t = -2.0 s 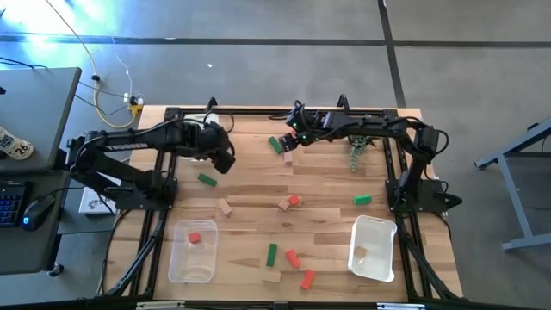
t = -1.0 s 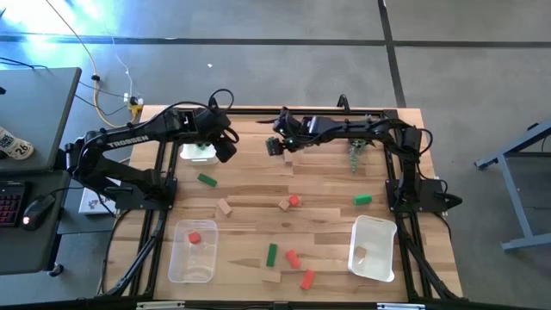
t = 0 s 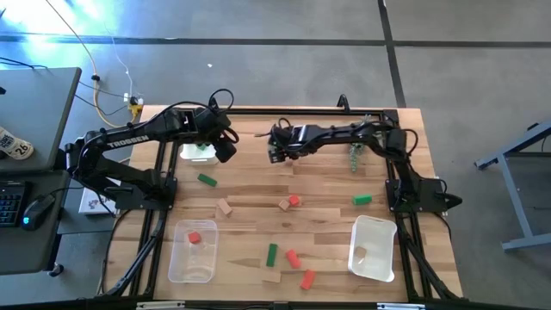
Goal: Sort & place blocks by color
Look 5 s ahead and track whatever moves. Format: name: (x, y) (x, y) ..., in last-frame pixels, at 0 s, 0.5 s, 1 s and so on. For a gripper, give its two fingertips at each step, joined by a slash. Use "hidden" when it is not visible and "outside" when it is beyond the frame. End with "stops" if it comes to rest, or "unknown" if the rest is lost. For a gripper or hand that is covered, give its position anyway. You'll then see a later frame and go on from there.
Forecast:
robot's left gripper: (222, 131)/(228, 139) (222, 131)/(228, 140) (222, 131)/(228, 140) (222, 131)/(228, 140) (222, 131)/(228, 140) (222, 131)/(228, 140) (222, 132)/(228, 141) (222, 132)/(229, 141) (223, 135)/(230, 143) (223, 138)/(231, 146) (214, 153)/(220, 161)
robot's right gripper: (282, 156)/(293, 153) (286, 158)/(297, 156) (291, 160)/(295, 159) (291, 164)/(295, 162) (307, 165)/(311, 162) (305, 169)/(310, 166) (320, 183)/(324, 181) (356, 207)/(362, 206) (378, 241)/(384, 240) (377, 251)/(383, 250) (372, 251)/(384, 248)

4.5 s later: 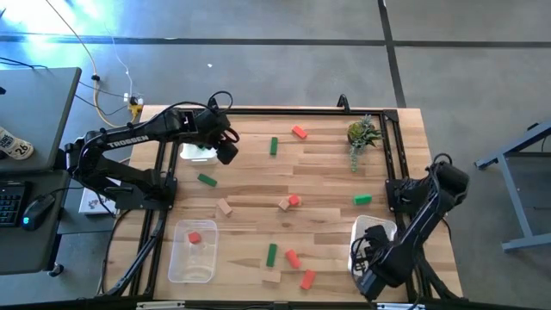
robot's left gripper: (223, 138)/(231, 146) (214, 153)/(220, 161) (226, 150)/(234, 157) (232, 143)/(240, 150) (220, 155)/(223, 166) (217, 170)/(216, 181) (210, 178)/(207, 188) (212, 178)/(208, 188) (212, 177)/(209, 187) (212, 179)/(208, 188) (211, 183)/(210, 186)
robot's right gripper: (377, 251)/(383, 250) (372, 251)/(384, 248) (370, 244)/(382, 240) (360, 218)/(372, 215) (350, 200)/(361, 195) (345, 192)/(357, 185) (344, 188)/(355, 182) (343, 188)/(354, 182) (340, 189)/(351, 183) stops

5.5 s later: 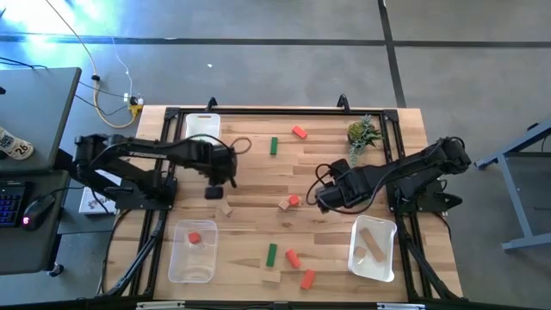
red cube: (294, 200) (294, 200) (294, 200) (294, 200) (293, 200) (293, 201) (293, 201) (291, 200) (274, 178) (261, 160) (257, 142)
robot's left gripper: (225, 176)/(224, 179) (215, 140)/(218, 143) (203, 137)/(206, 139) (202, 140)/(206, 142) (202, 141)/(209, 147) (209, 132)/(217, 137) (219, 137)/(226, 142) (223, 142)/(230, 149) (236, 146)/(239, 154) (242, 149)/(242, 158) (252, 147)/(250, 156)
robot's right gripper: (334, 186)/(345, 181) (311, 183)/(321, 177) (292, 173)/(299, 166) (293, 193)/(295, 183) (297, 201)/(293, 191) (296, 204)/(292, 194) (295, 205)/(292, 195) (293, 202)/(293, 197) (273, 182)/(274, 177) (259, 166)/(260, 161) (257, 145)/(259, 139)

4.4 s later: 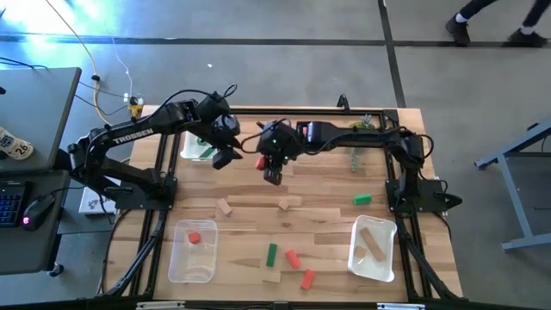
red cube: (262, 164) (257, 144) (260, 133) (263, 135) (265, 135) (265, 137) (259, 146) (238, 168) (218, 196) (207, 218) (201, 231)
robot's left gripper: (241, 149)/(242, 158) (250, 146)/(249, 156) (261, 141)/(259, 150) (265, 135)/(262, 144) (266, 134)/(263, 142) (266, 136)/(264, 142) (261, 144)/(259, 149) (237, 167)/(236, 172) (213, 198)/(212, 203) (196, 227)/(197, 232) (193, 234)/(195, 240)
robot's right gripper: (261, 168)/(262, 163) (256, 150)/(257, 144) (260, 139)/(261, 133) (264, 143)/(266, 138) (263, 143)/(265, 137) (263, 144)/(265, 138) (263, 144)/(269, 129) (264, 144)/(269, 129) (268, 145)/(273, 130) (276, 138)/(280, 123) (291, 132)/(296, 117)

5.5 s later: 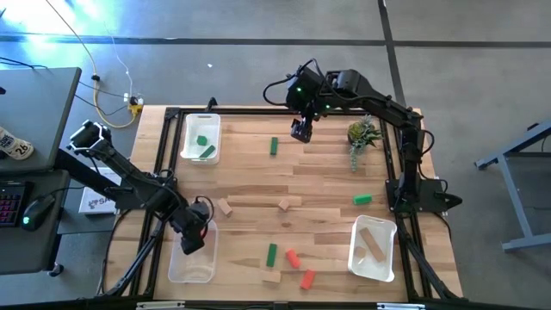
robot's left gripper: (194, 231)/(197, 240) (196, 227)/(200, 237) (211, 199)/(215, 209) (230, 160)/(236, 168) (237, 133)/(243, 142) (231, 120)/(238, 129) (228, 118)/(235, 128) (228, 119)/(234, 129) (222, 126)/(228, 134) (215, 131)/(221, 138) (214, 134)/(220, 141)
robot's right gripper: (293, 128)/(298, 114) (297, 128)/(302, 114) (299, 130)/(307, 118) (299, 134)/(309, 123) (297, 140)/(307, 130) (293, 145)/(307, 137) (287, 160)/(302, 153) (279, 184)/(292, 174) (275, 197)/(285, 185) (277, 204)/(284, 192) (278, 207)/(286, 194)

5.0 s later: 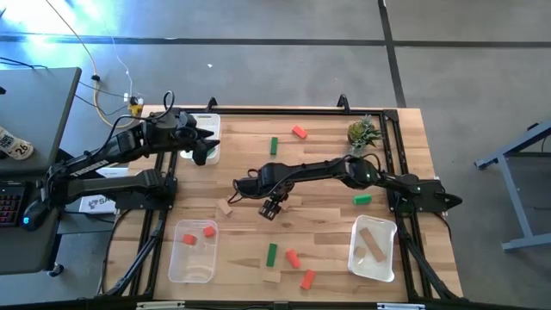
robot's left gripper: (214, 134)/(220, 141) (214, 133)/(219, 141) (214, 133)/(219, 141) (214, 133)/(219, 141) (214, 132)/(220, 140) (215, 127)/(221, 136) (229, 121)/(235, 130) (240, 129)/(245, 137) (248, 148)/(252, 158) (239, 161)/(243, 171) (231, 162)/(234, 173)
robot's right gripper: (278, 207)/(286, 194) (282, 209)/(288, 198) (284, 209)/(287, 204) (281, 198)/(284, 192) (285, 176)/(288, 171) (318, 178)/(322, 173) (341, 201)/(347, 199) (353, 231)/(361, 230) (360, 247)/(369, 245) (358, 243)/(372, 239) (349, 214)/(362, 209)

